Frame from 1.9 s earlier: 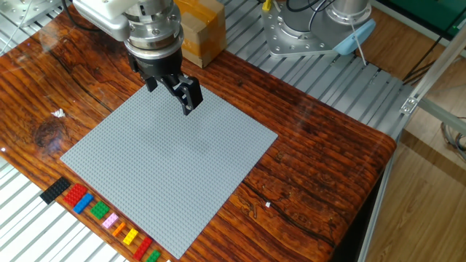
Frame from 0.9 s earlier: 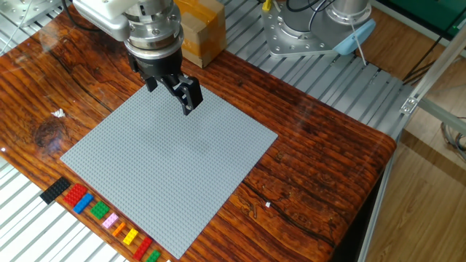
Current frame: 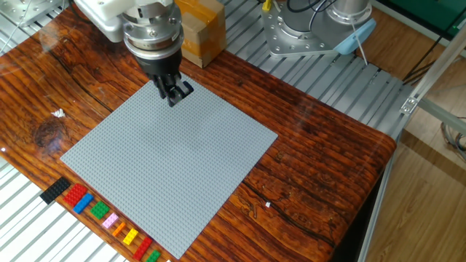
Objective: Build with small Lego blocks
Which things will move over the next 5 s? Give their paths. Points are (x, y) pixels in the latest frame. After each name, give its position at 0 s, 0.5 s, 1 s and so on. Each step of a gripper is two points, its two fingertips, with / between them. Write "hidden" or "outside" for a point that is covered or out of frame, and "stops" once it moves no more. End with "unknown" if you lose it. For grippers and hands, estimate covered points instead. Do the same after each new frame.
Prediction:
gripper: (169, 94)/(169, 94) (166, 92)/(166, 92) (167, 100)/(167, 100) (169, 107)/(169, 106) (169, 108)/(169, 107) (171, 107)/(170, 107) (167, 114)/(167, 114) (165, 119)/(164, 118) (173, 120)/(170, 117) (174, 124)/(171, 122) (173, 122)/(172, 122)

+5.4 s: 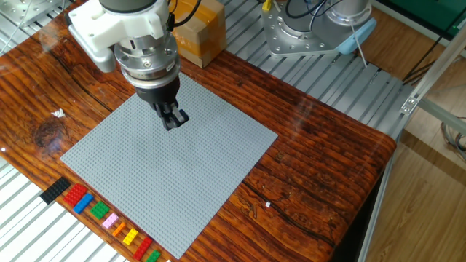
gripper: (170, 121)/(169, 121) (162, 129)/(162, 129) (154, 131)/(154, 131) (133, 136)/(132, 135) (122, 148)/(122, 147) (121, 152)/(121, 151) (118, 154)/(117, 154) (97, 155)/(97, 154) (84, 162)/(84, 161) stops

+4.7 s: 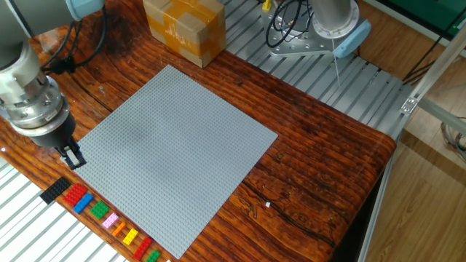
gripper: (80, 161)/(80, 161) (84, 160)/(84, 159) (65, 146)/(63, 143) (44, 156)/(40, 152) (44, 168)/(38, 161) (49, 177)/(39, 168) (49, 186)/(38, 176) (50, 191)/(39, 181) (53, 194)/(41, 185) (55, 197)/(44, 188) (57, 198)/(46, 189)

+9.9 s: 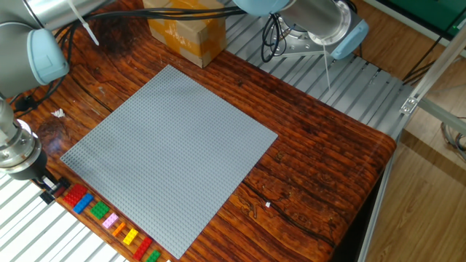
gripper: (58, 196)/(47, 186) (59, 196)/(48, 186) (58, 195)/(49, 187) (55, 193)/(49, 187) (56, 194)/(45, 183) (59, 197)/(47, 185) (61, 198)/(49, 187) (61, 197)/(50, 187) (59, 196)/(53, 189) (52, 192)/(51, 191) (48, 187)/(48, 186)

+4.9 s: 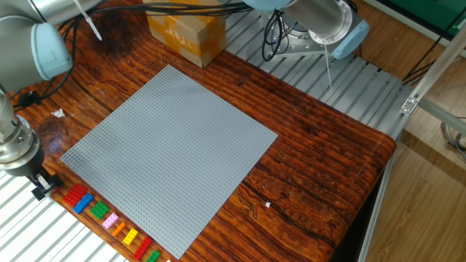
black Lego plate: (47, 187) (61, 179) (73, 171) (83, 164) (88, 163) stops
gripper: (48, 188)/(48, 188) (61, 181)/(61, 180) (72, 170)/(72, 170) (84, 164)/(84, 164) (90, 163)/(90, 163) (91, 165)/(91, 164) (91, 163)/(91, 163) (95, 165)/(92, 162) (100, 164)/(93, 157) (101, 165)/(92, 157) (98, 166)/(87, 157)

